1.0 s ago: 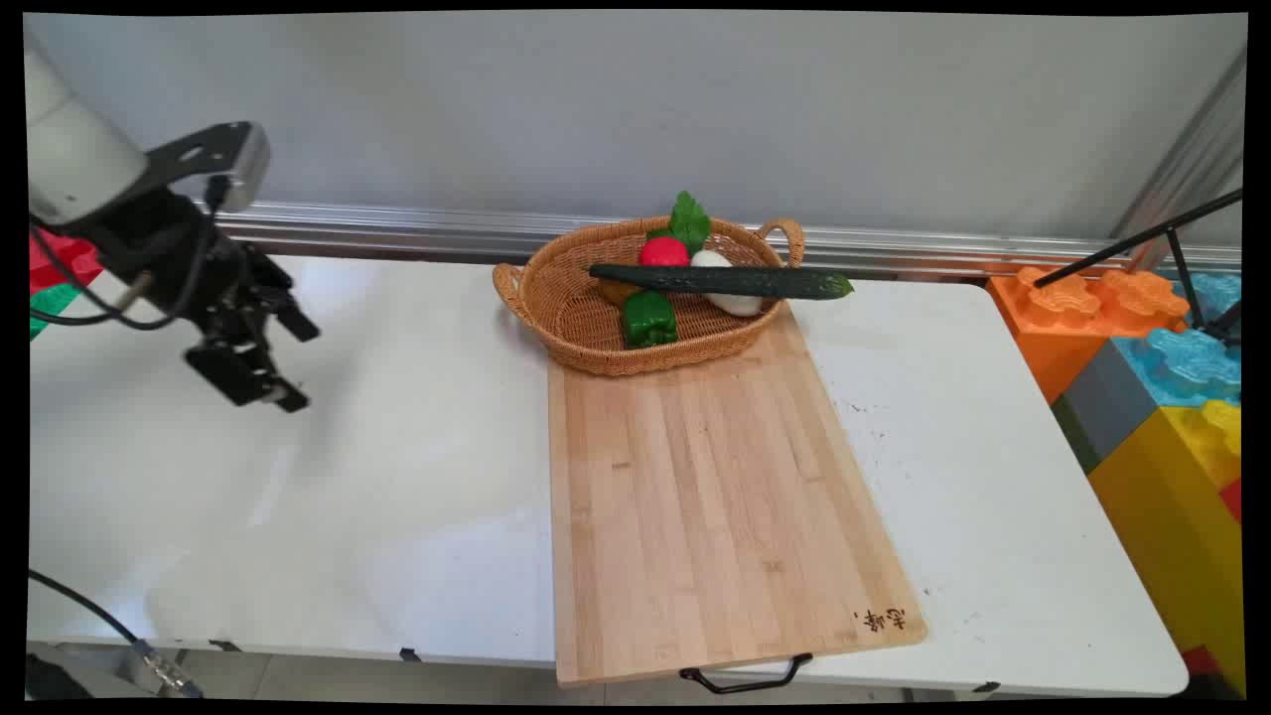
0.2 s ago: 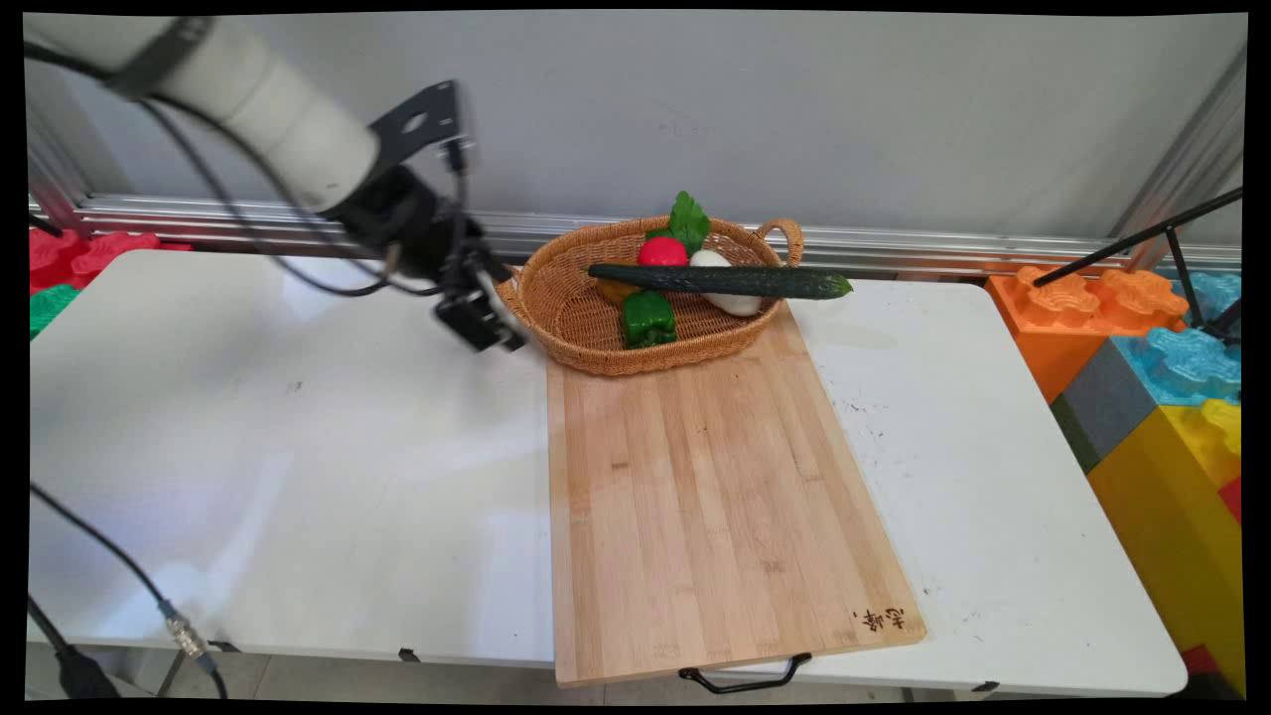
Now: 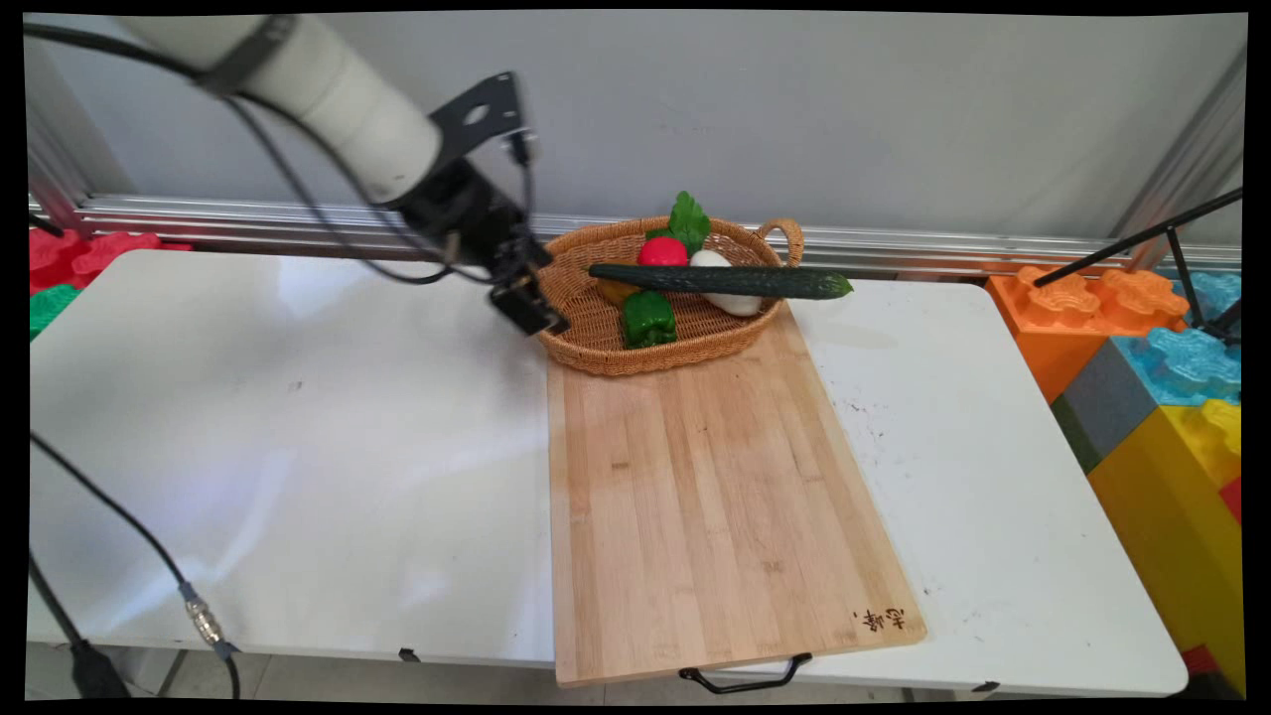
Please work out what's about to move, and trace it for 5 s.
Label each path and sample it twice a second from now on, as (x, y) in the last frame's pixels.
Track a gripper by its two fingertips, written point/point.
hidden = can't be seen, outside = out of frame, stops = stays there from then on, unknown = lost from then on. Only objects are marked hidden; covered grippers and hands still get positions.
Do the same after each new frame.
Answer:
long dark green cucumber: (725, 282) (725, 282) (725, 282) (723, 282) (721, 282) (722, 277) (737, 253) (742, 321) (753, 419) (748, 480) (737, 527)
black robot gripper: (560, 328)/(546, 260) (644, 299)/(636, 243) (683, 292)/(675, 248) (687, 294)/(681, 255) (692, 296)/(687, 261) (698, 294)/(693, 262) (710, 274)/(704, 238) (719, 345)/(710, 309) (739, 444)/(724, 409) (743, 502)/(726, 468) (740, 545)/(723, 512)

